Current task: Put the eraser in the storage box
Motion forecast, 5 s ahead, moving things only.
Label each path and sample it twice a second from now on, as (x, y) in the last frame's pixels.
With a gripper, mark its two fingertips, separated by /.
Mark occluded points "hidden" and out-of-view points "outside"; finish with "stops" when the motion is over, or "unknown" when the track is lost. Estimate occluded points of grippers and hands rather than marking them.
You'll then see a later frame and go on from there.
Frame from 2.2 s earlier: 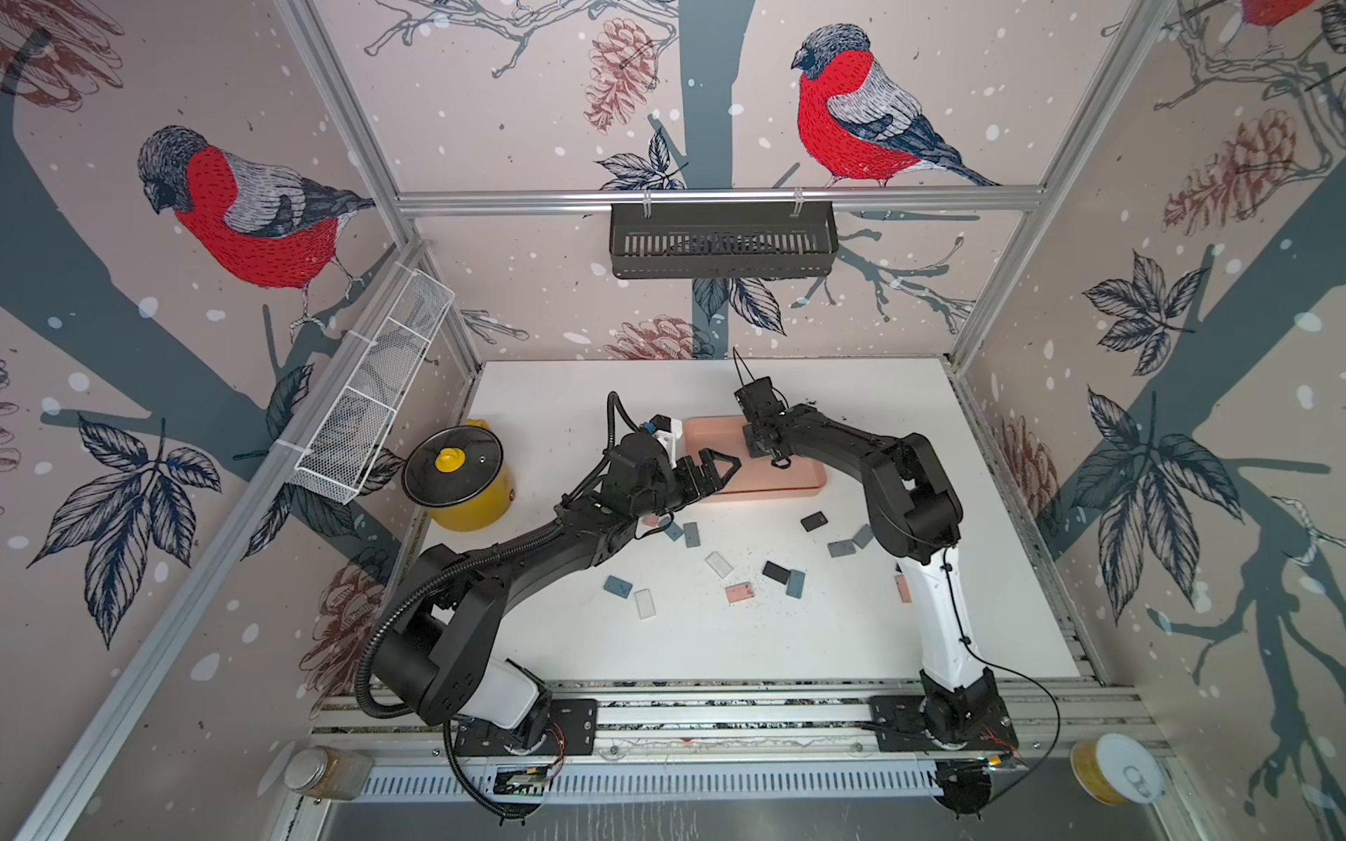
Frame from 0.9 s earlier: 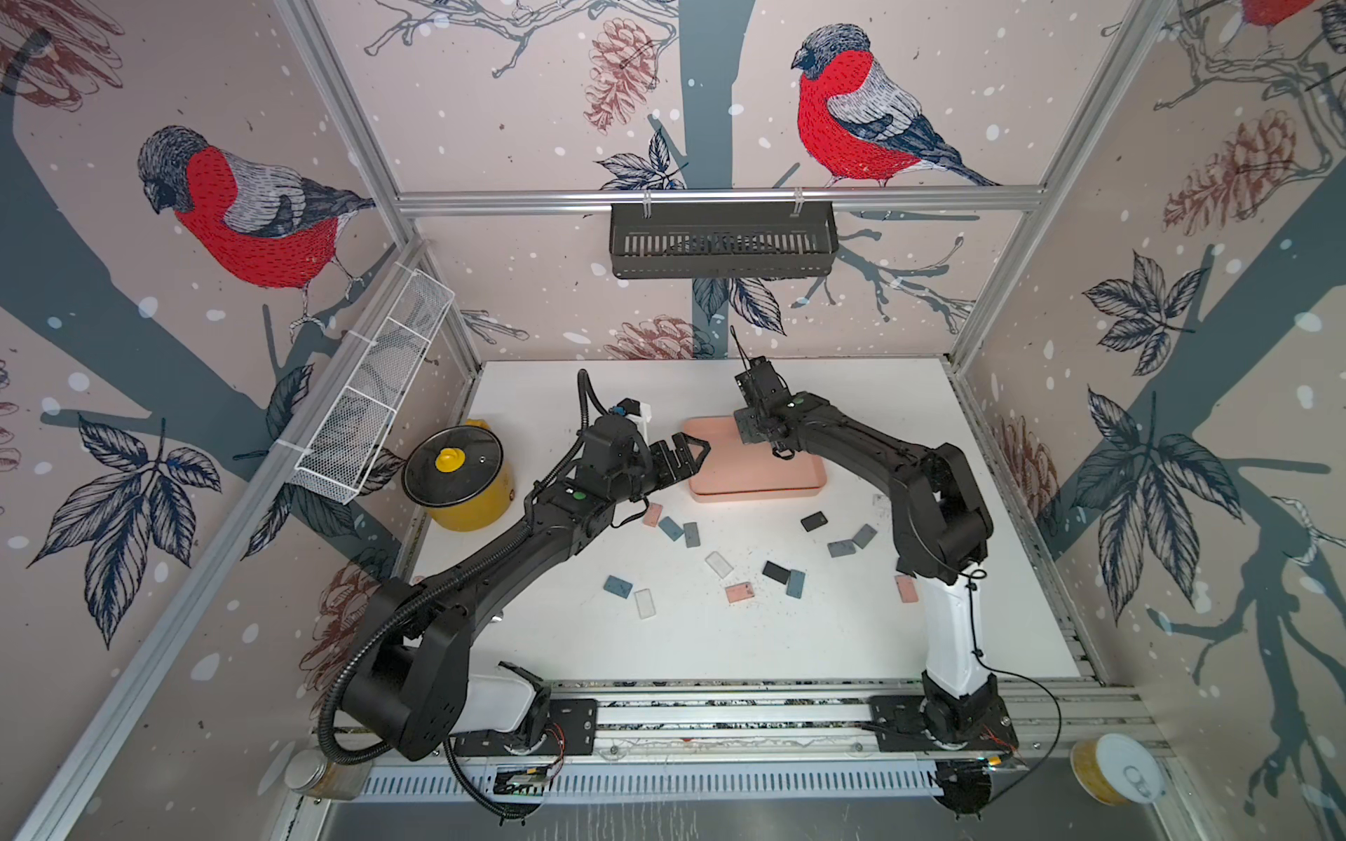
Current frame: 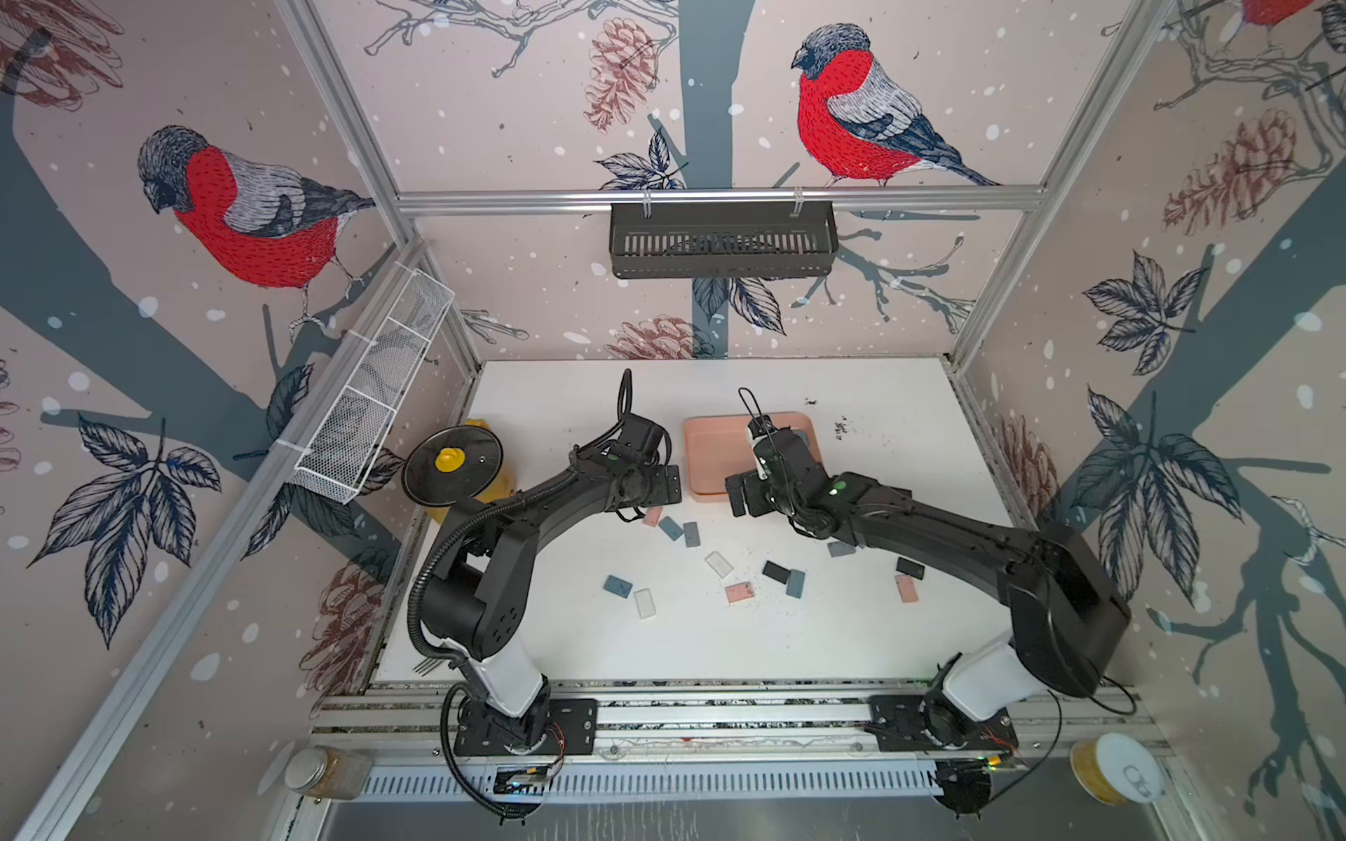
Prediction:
left gripper: (671, 481)/(671, 498) (662, 494)/(659, 515) (658, 503)/(654, 524) (658, 505)/(654, 524) (660, 498)/(656, 515) (699, 458)/(695, 474) (746, 436)/(743, 453) (762, 430)/(760, 448) stops
right gripper: (734, 511)/(730, 484) (738, 517)/(734, 488) (740, 518)/(736, 489) (742, 517)/(738, 486) (758, 502)/(753, 472) (802, 478)/(799, 449) (820, 468)/(820, 440) stops

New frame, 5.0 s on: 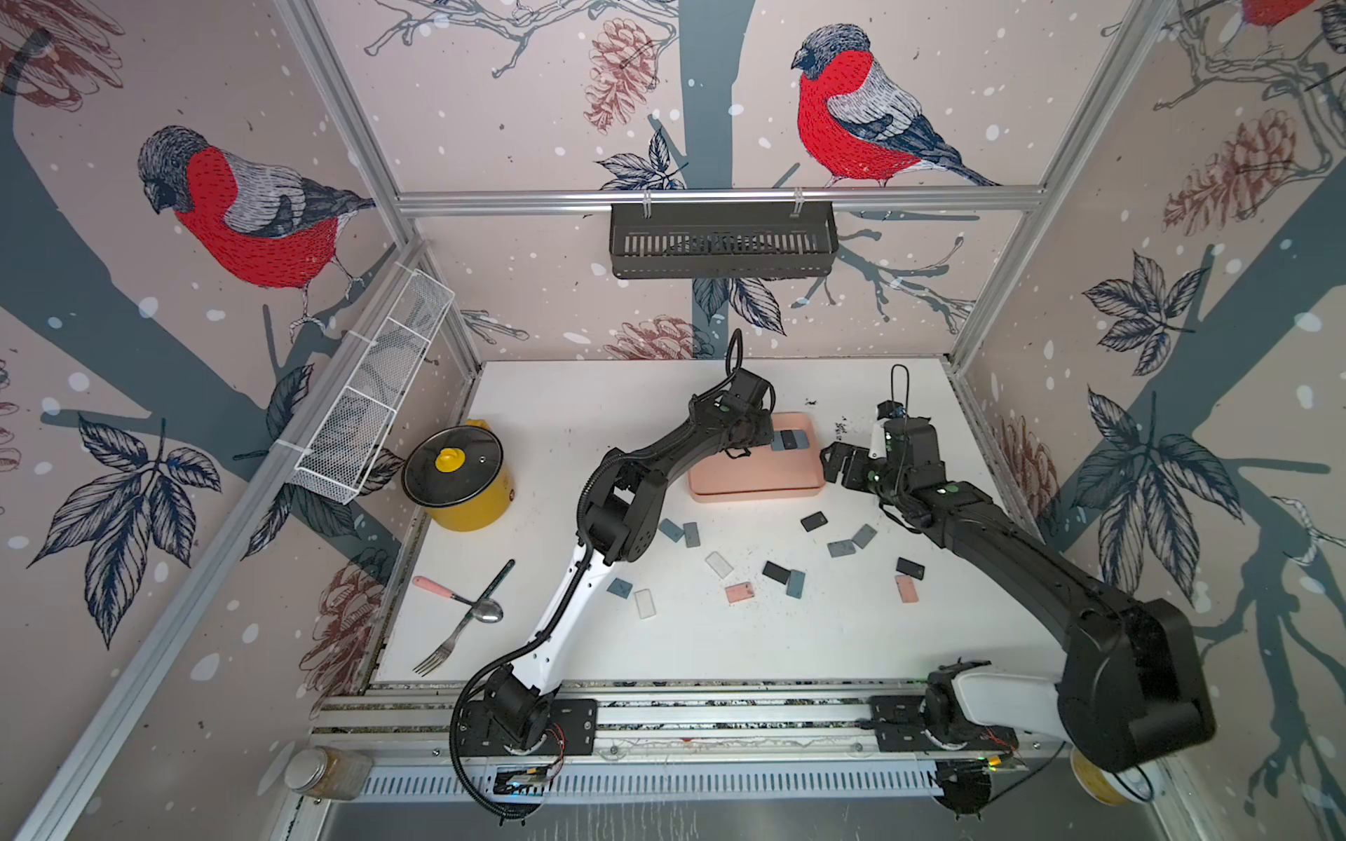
left gripper: (763, 431)/(761, 448) (763, 429)/(761, 450) (770, 422)/(768, 443) (776, 414)/(774, 435) (762, 445)/(760, 460) (748, 475)/(746, 484) (749, 481)/(747, 488) (751, 481)/(749, 488) (752, 481)/(750, 488) (750, 465)/(748, 471) (736, 454)/(734, 460)
right gripper: (820, 477)/(820, 450) (820, 477)/(820, 450) (821, 481)/(821, 454) (822, 486)/(822, 458) (806, 510)/(806, 483) (789, 535)/(791, 508) (789, 533)/(791, 508) (793, 533)/(795, 511) (795, 534)/(797, 513) (787, 505)/(788, 484) (765, 469)/(763, 448)

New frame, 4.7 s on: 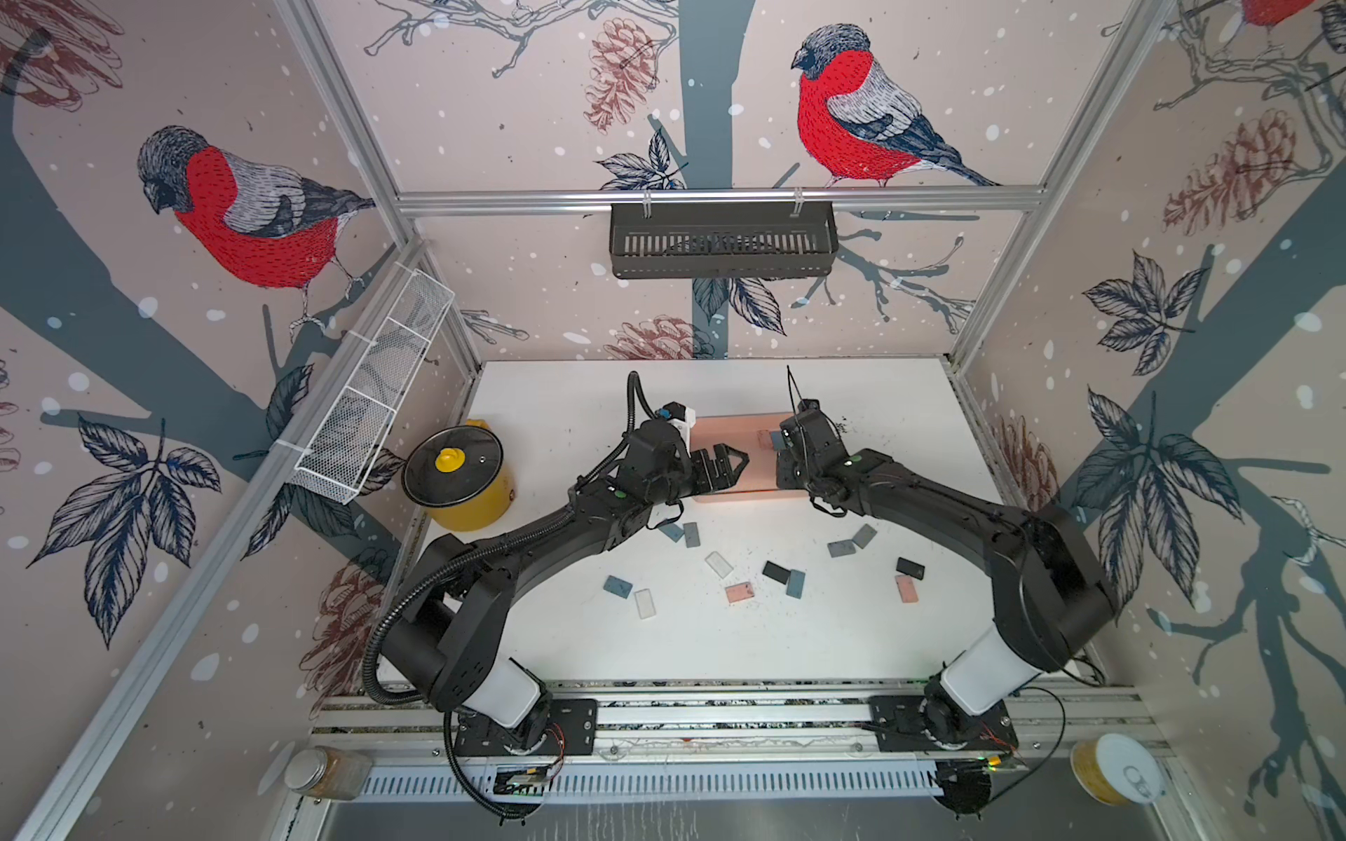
left gripper: (749, 454)/(747, 460) (728, 454)/(726, 460) (723, 456)/(721, 463) (721, 457)/(719, 463) (721, 458)/(719, 465) (719, 458)/(717, 465) (719, 458)/(717, 465) (714, 455)/(712, 461) (694, 477)/(686, 490) (667, 518)/(647, 542) (639, 559)/(608, 595)
right gripper: (782, 486)/(782, 465) (753, 458)/(751, 437) (742, 450)/(740, 431) (740, 450)/(738, 431) (740, 450)/(738, 431) (738, 450)/(736, 429) (738, 450)/(736, 429) (732, 445)/(729, 424) (729, 456)/(724, 433) (730, 480)/(725, 454) (732, 505)/(726, 475)

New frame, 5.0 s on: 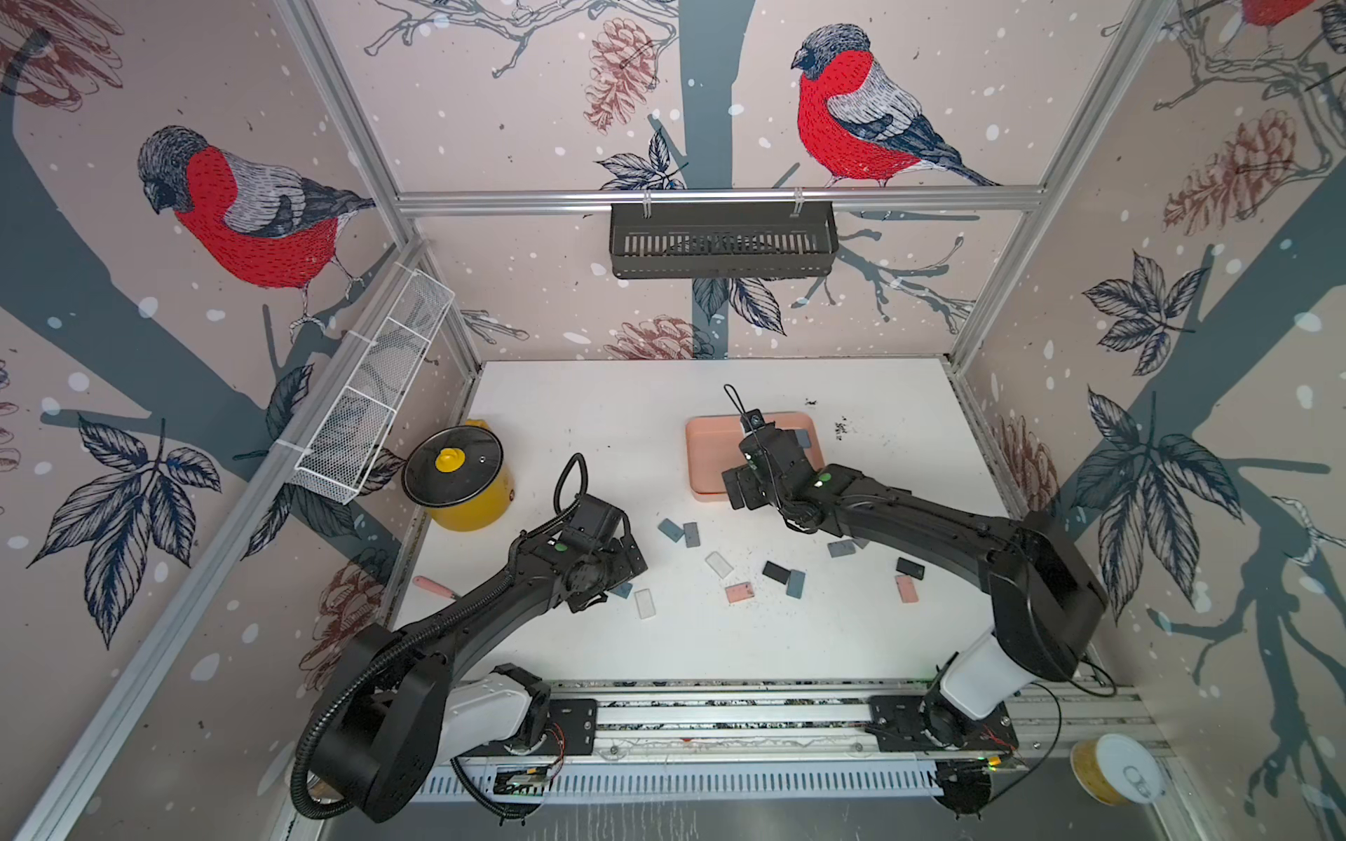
blue eraser: (616, 587) (634, 581) (644, 576) (644, 576) hidden hidden hidden hidden hidden hidden hidden
left gripper: (639, 559)/(608, 595) (659, 547)/(626, 583) (679, 534)/(652, 563) (670, 542)/(652, 566) (668, 550)/(651, 572) (670, 560)/(650, 578) (671, 566)/(650, 582) (661, 568)/(647, 585) (654, 571)/(646, 590) (655, 565)/(647, 583) (667, 535)/(661, 551)
right gripper: (732, 505)/(726, 475) (739, 506)/(732, 475) (749, 509)/(740, 477) (753, 509)/(746, 476) (756, 509)/(750, 476) (758, 510)/(753, 478) (761, 511)/(757, 479) (763, 511)/(759, 479) (764, 510)/(760, 477) (766, 508)/(762, 474) (773, 501)/(769, 467)

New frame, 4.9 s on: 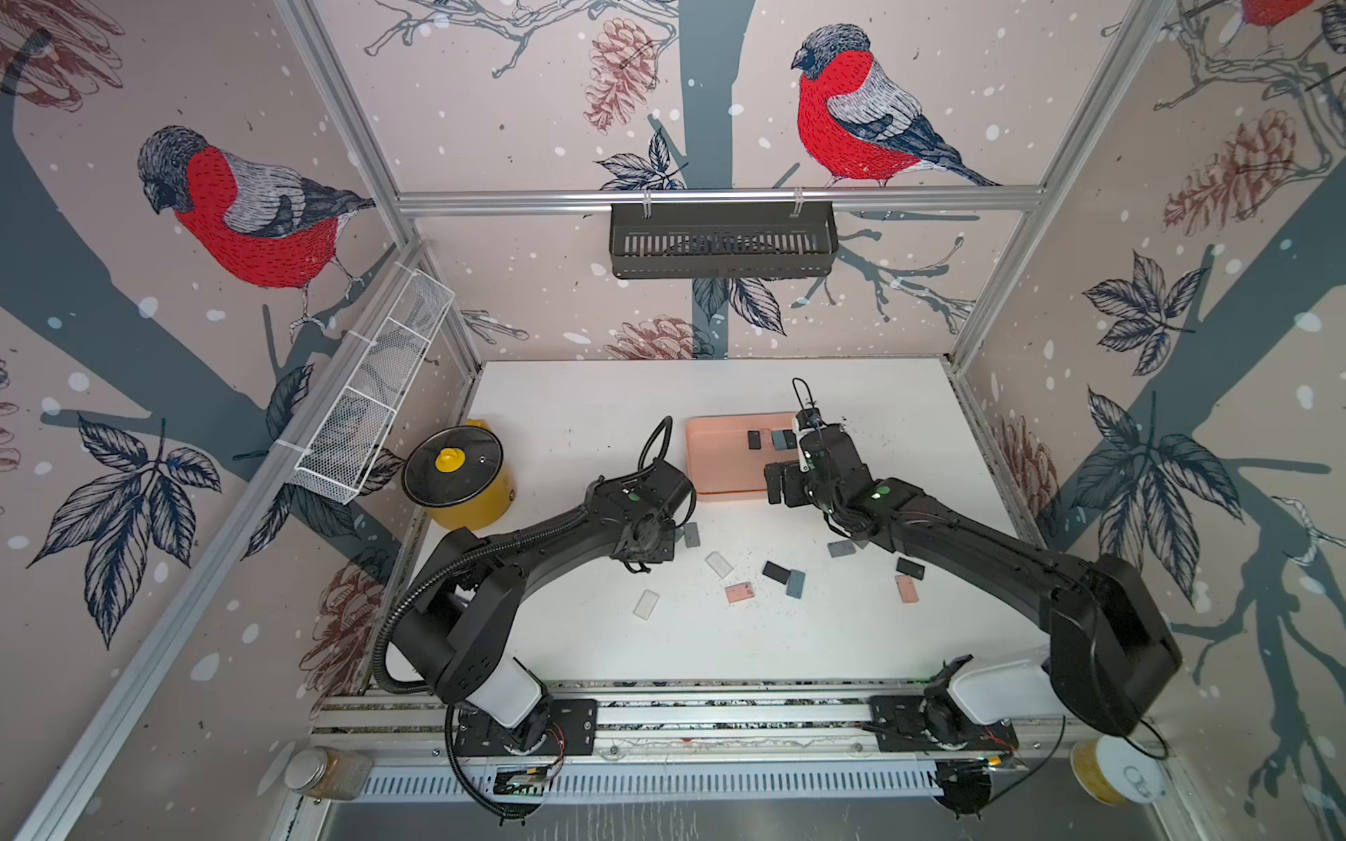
left gripper: (660, 545)/(654, 561) (694, 495)/(689, 512) (727, 445)/(724, 462) (738, 431)/(736, 447) (740, 431)/(738, 448) (740, 431)/(738, 448) (740, 431)/(738, 448) (747, 422)/(744, 444) (770, 407)/(768, 429) (770, 420)/(770, 439) (776, 459)/(774, 469)
right gripper: (770, 502)/(765, 469) (786, 493)/(783, 462) (802, 484)/(800, 454) (806, 481)/(804, 452) (805, 481)/(803, 452) (809, 480)/(807, 450) (811, 481)/(809, 452) (815, 480)/(813, 451) (822, 484)/(822, 455) (825, 511)/(825, 482) (851, 541)/(858, 515)

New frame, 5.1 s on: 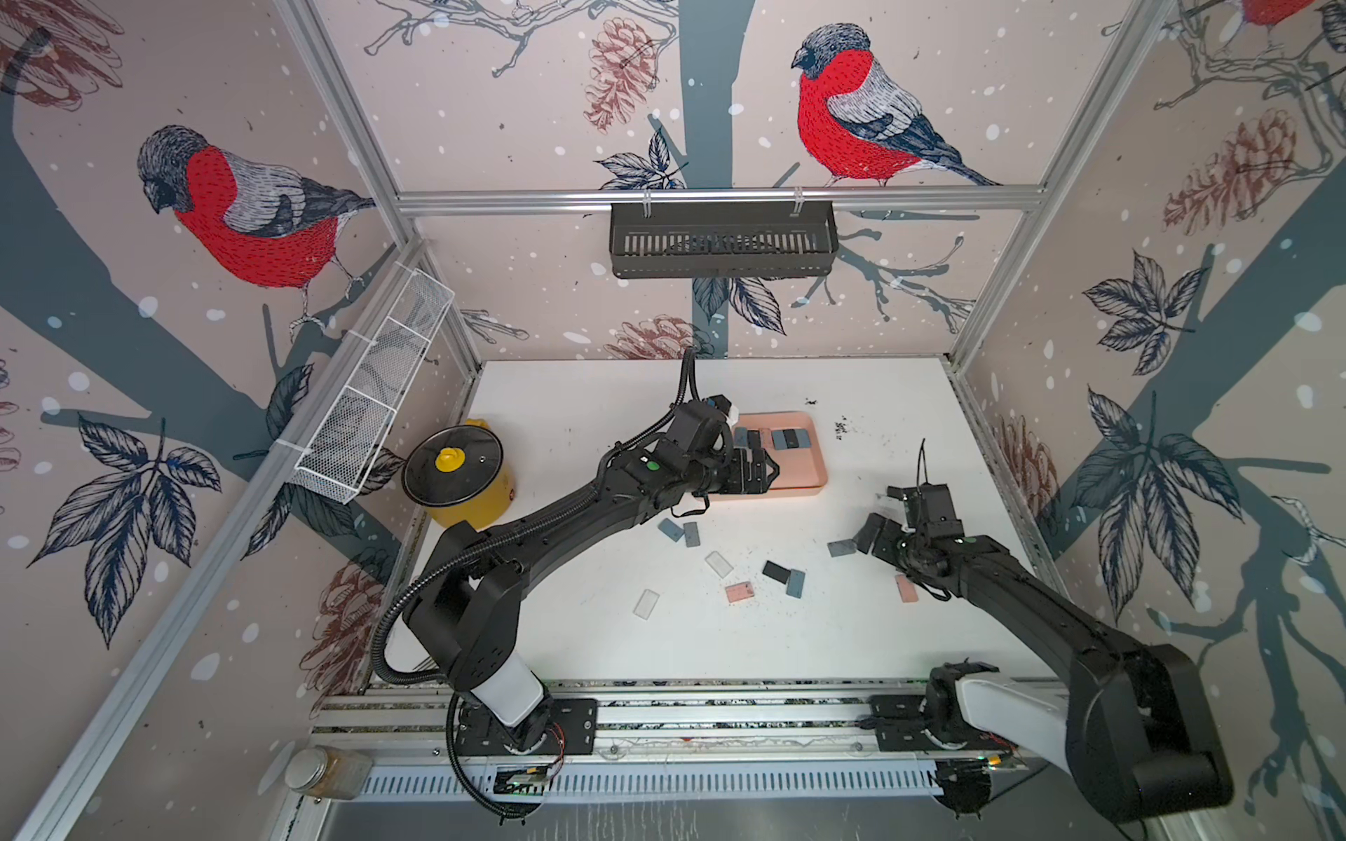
left gripper: (778, 467)/(776, 475) (789, 481)/(787, 488) (793, 486)/(791, 492) (793, 486)/(791, 492) (792, 486)/(790, 492) (791, 486)/(789, 492) (784, 480)/(782, 486) (747, 453)/(745, 459) (694, 435)/(694, 441) (680, 436)/(680, 441) (677, 435)/(677, 439)
right gripper: (858, 547)/(867, 521) (864, 549)/(877, 521) (873, 559)/(885, 534) (850, 570)/(860, 547) (848, 568)/(858, 547) (847, 567)/(856, 547) (839, 552)/(847, 533) (802, 490)/(805, 471) (740, 451)/(741, 431) (716, 444)/(716, 424) (713, 446)/(713, 427)

